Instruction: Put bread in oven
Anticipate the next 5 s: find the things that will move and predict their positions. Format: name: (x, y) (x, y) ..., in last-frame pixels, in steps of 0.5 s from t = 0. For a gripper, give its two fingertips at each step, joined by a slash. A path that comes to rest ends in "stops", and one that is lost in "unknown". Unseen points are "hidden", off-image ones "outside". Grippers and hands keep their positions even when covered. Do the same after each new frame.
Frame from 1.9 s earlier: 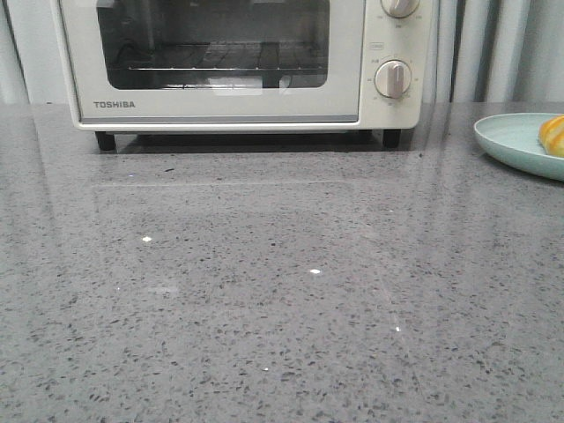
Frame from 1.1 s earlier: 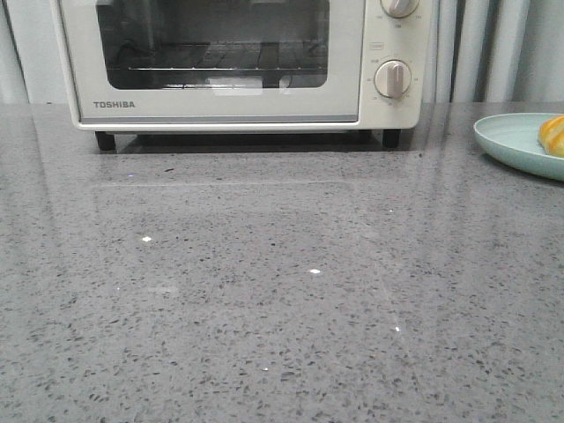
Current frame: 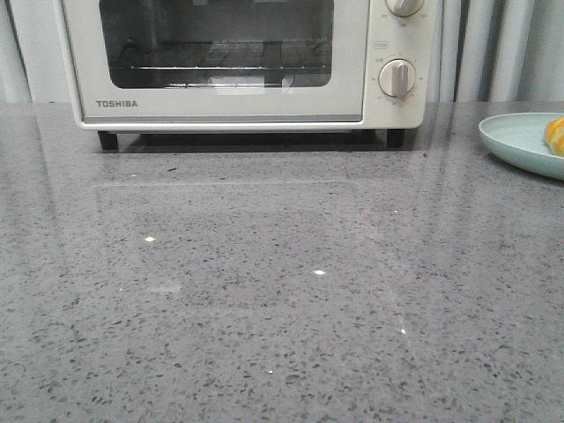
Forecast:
oven door with glass window: (213, 41) (213, 41) (213, 41) (213, 41) (213, 41) (213, 42) (212, 45) (210, 69) (208, 113) (206, 148) (206, 148)

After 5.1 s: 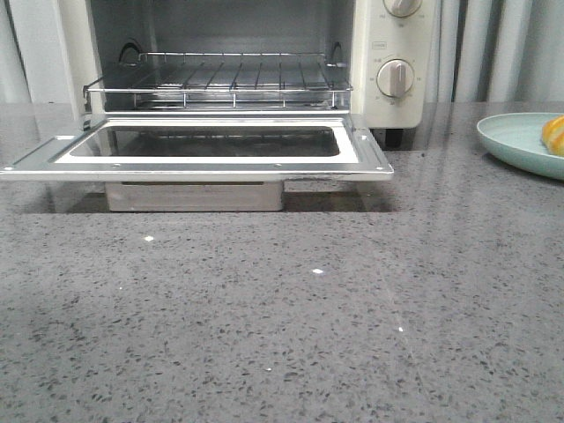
golden croissant: (561, 136) (561, 136) (562, 135) hidden hidden hidden (229, 19) (220, 35) (229, 48) (230, 54) (230, 55)
right gripper: outside outside (557, 108)/(562, 123) outside outside outside (233, 16)/(259, 38) (215, 31)/(246, 53) (226, 41)/(246, 63) outside outside

